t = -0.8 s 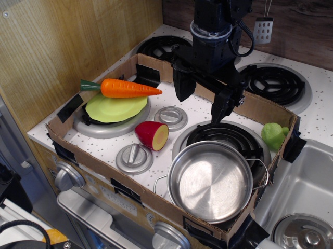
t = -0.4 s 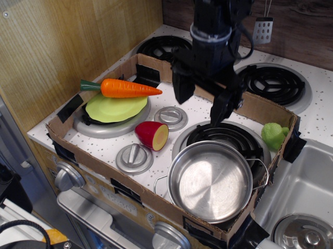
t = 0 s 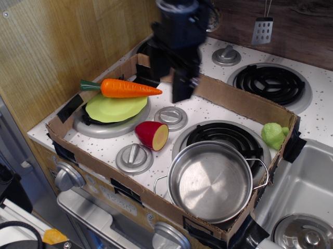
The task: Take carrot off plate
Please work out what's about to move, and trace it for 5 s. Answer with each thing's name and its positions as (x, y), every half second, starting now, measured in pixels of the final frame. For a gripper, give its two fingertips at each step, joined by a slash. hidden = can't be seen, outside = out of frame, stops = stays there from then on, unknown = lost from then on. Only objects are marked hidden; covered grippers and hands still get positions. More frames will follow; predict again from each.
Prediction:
orange toy carrot: (122, 89) (122, 89) (122, 89) (122, 89) (122, 88) (127, 76) (151, 71) (174, 76) (185, 88) (186, 94) (183, 97)
black robot gripper: (158, 80)/(177, 102) (140, 66)/(142, 87) (127, 68)/(124, 90) (124, 77)/(121, 99) (118, 88)/(116, 102) (122, 76)/(120, 90) (145, 70)/(141, 84) (168, 75)/(163, 89) (182, 86)/(175, 100) (190, 88)/(177, 106) (200, 68)/(184, 90)

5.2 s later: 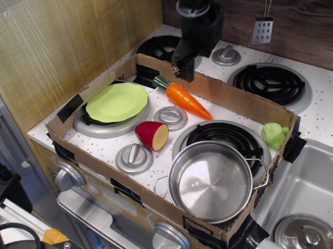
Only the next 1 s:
black robot gripper: (205, 59)/(188, 81) (198, 51)/(182, 74) (200, 52)/(184, 74)

